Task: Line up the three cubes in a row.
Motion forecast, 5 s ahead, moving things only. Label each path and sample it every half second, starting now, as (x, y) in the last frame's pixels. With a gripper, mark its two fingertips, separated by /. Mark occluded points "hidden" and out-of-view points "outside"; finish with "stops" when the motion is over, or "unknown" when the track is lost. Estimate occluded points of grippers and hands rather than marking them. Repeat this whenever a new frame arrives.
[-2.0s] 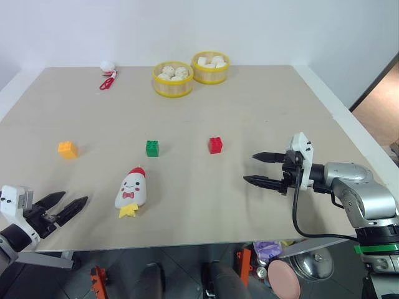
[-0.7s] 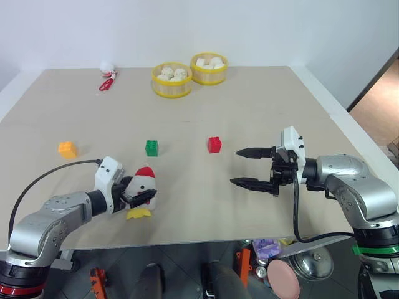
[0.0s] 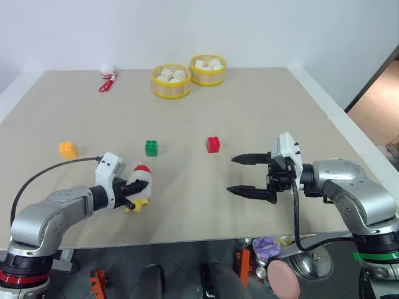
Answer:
white rocket plush toy: (138, 188) (54, 161) (30, 173) (10, 188) hidden hidden hidden hidden hidden hidden hidden
left gripper: (140, 181)/(149, 183) (47, 156)/(56, 155) (24, 164)/(31, 163) (7, 176)/(10, 174) (0, 145)/(0, 144) (85, 110)/(118, 112) (156, 138)/(176, 159) (158, 142)/(177, 164) (157, 143)/(176, 165) (158, 146)/(176, 167) (157, 152)/(175, 173)
right gripper: (231, 160)/(226, 188) (199, 166)/(203, 201) (195, 166)/(199, 200) (193, 165)/(197, 198) (192, 164)/(196, 197) (203, 155)/(204, 185) (226, 143)/(215, 162) (228, 140)/(213, 156) (233, 145)/(214, 157) (230, 149)/(209, 159) (223, 144)/(203, 155)

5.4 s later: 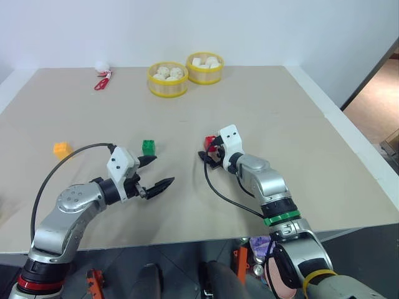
red cube: (211, 144) (211, 141) (206, 170) (200, 175) (201, 181) (205, 182) (208, 182) (211, 181) (209, 180) stops
left gripper: (157, 157)/(175, 178) (147, 157)/(165, 177) (138, 168)/(153, 190) (136, 171)/(149, 195) (133, 172)/(149, 195) (133, 170)/(149, 194) (133, 168)/(149, 192) (133, 166)/(150, 189) (122, 166)/(142, 180) (126, 160)/(149, 169) (134, 152)/(159, 159)
right gripper: (217, 141)/(198, 152) (216, 140)/(204, 147) (210, 165)/(202, 179) (204, 169)/(198, 184) (205, 175)/(200, 190) (208, 175)/(206, 192) (212, 172)/(212, 193) (215, 169)/(219, 193) (235, 128)/(234, 155) (229, 118)/(226, 146) (216, 118)/(212, 146)

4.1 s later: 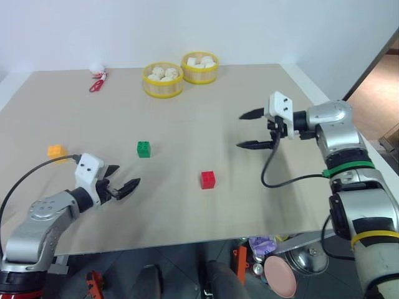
green cube: (143, 149) (144, 149) (145, 149) (144, 147) (142, 144) (146, 154) (157, 175) (170, 178) (176, 180) stops
left gripper: (120, 166)/(141, 178) (128, 159)/(151, 167) (135, 151)/(161, 156) (134, 147)/(157, 152) (135, 144)/(152, 149) (142, 155)/(155, 162) (153, 174)/(163, 184) (166, 174)/(175, 187) (173, 176)/(180, 189) stops
right gripper: (239, 118)/(236, 145) (226, 118)/(223, 146) (213, 118)/(209, 146) (214, 122)/(211, 150) (214, 127)/(213, 156) (217, 147)/(221, 177) (217, 155)/(222, 187) (219, 153)/(223, 186) stops

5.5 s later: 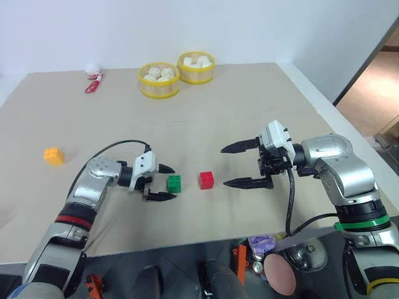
yellow cube: (54, 156) (47, 161) (49, 160) (54, 156) (52, 158) (52, 157) (53, 155) (56, 149) (114, 156) (141, 188) (145, 187)
left gripper: (175, 172)/(177, 196) (129, 163)/(138, 184) (93, 160)/(118, 167) (25, 164)/(70, 161) (17, 157)/(57, 156) (28, 158)/(60, 158) (39, 157)/(61, 157) (51, 151)/(66, 153) (108, 156)/(121, 163) (137, 184)/(143, 197) (141, 183)/(147, 196)
right gripper: (220, 151)/(223, 183) (221, 147)/(224, 179) (208, 130)/(207, 163) (185, 119)/(181, 151) (185, 120)/(180, 152) (185, 119)/(181, 151) (187, 117)/(181, 150) (189, 117)/(183, 149) (204, 142)/(208, 178) (204, 146)/(208, 182) (205, 147)/(208, 182)

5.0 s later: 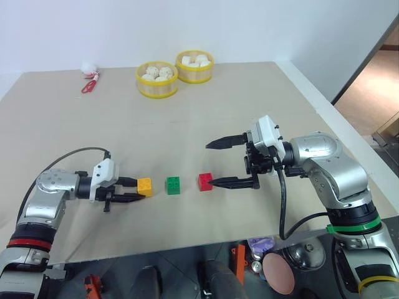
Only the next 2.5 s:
left gripper: (141, 183)/(147, 196) (140, 183)/(145, 196) (138, 183)/(143, 196) (136, 176)/(138, 203) (102, 167)/(112, 188) (77, 152)/(102, 156)
right gripper: (205, 147)/(208, 182) (205, 146)/(208, 181) (205, 146)/(208, 181) (206, 144)/(209, 179) (218, 137)/(216, 168) (245, 120)/(228, 139)

